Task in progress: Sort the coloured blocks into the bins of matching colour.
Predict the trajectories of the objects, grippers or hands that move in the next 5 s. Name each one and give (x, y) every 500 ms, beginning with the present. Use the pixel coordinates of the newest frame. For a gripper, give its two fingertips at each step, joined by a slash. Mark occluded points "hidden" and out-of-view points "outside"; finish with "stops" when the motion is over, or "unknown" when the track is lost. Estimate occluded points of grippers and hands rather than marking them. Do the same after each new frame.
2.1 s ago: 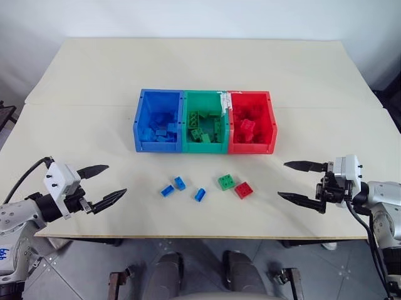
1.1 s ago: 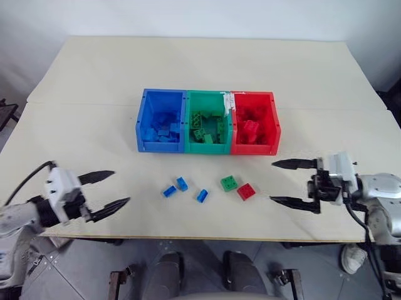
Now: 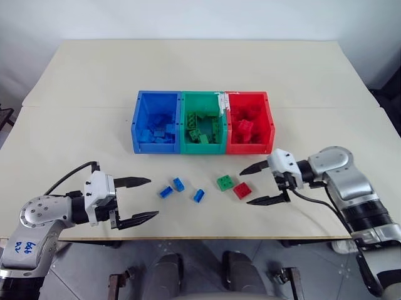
red square block: (242, 191) (243, 156) (243, 113) (244, 101) (242, 108) (240, 113) (240, 113) (237, 113) hidden hidden (234, 113)
green square block: (225, 182) (224, 182) (222, 181) (221, 180) (220, 179) (219, 179) (219, 180) (213, 165) (198, 114) (192, 120) (185, 126)
small blue block: (166, 192) (165, 193) (164, 194) (164, 195) (164, 194) (163, 193) (163, 194) (161, 195) stops
small blue block: (179, 184) (178, 185) (177, 186) (176, 186) (176, 186) (175, 185) (175, 186) (173, 187) stops
left gripper: (152, 181)/(159, 212) (152, 179)/(161, 209) (152, 176)/(162, 205) (151, 176)/(162, 204) (152, 173)/(161, 202) (151, 172)/(159, 202) (147, 176)/(156, 206) (146, 178)/(157, 208) (142, 176)/(155, 204) (149, 174)/(160, 204) (156, 173)/(164, 203)
right gripper: (239, 174)/(246, 202) (242, 147)/(244, 169) (248, 110)/(243, 126) (265, 108)/(256, 125) (296, 143)/(288, 168) (291, 163)/(283, 191) (227, 170)/(220, 191) (214, 160)/(208, 171) (210, 113)/(203, 125) (253, 135)/(247, 155) (296, 157)/(290, 185)

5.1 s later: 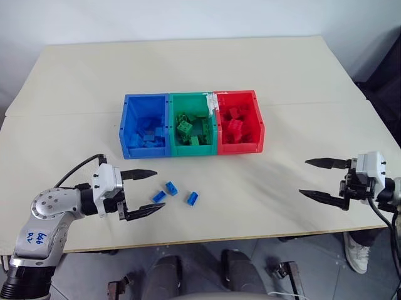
small blue block: (192, 198) (195, 199) (196, 199) (186, 179) (143, 116) (144, 130) (146, 130) (146, 131) (146, 132) (150, 131) (153, 131)
small blue block: (159, 196) (161, 197) (162, 198) (162, 198) (158, 200) (158, 201) (161, 200) (160, 200) (161, 200) (157, 170) (152, 132)
left gripper: (157, 172)/(165, 203) (143, 183)/(154, 213) (133, 191)/(146, 219) (130, 188)/(144, 214) (115, 179)/(136, 200) (121, 175)/(141, 197) (137, 169)/(152, 194) (140, 172)/(152, 198) (156, 187)/(168, 213) (156, 162)/(166, 181) (151, 126)/(159, 136)
right gripper: (305, 161)/(299, 191) (236, 175)/(236, 205) (193, 187)/(196, 211) (184, 172)/(184, 186) (146, 104)/(137, 121) (183, 115)/(173, 142) (258, 143)/(250, 172) (278, 150)/(269, 179) (270, 160)/(266, 192) (265, 161)/(263, 194) (260, 157)/(258, 194)

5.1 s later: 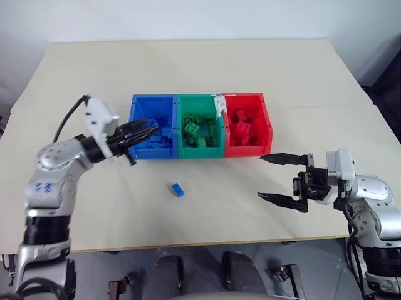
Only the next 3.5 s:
small blue block: (151, 124) (145, 130) stops
small blue block: (178, 190) (175, 191) (178, 191) (177, 191) (178, 191) (173, 175) (156, 133) (152, 131)
left gripper: (150, 119)/(158, 127) (135, 118)/(157, 140) (89, 169)/(110, 191) (146, 178)/(153, 208) (178, 183)/(179, 207) (175, 170)/(178, 184) (149, 119)/(161, 131) (121, 136)/(139, 157)
right gripper: (259, 157)/(257, 194) (259, 151)/(253, 187) (257, 154)/(255, 190) (262, 163)/(261, 197) (268, 164)/(264, 199) (267, 162)/(263, 196) (265, 159)/(261, 193) (264, 156)/(260, 188)

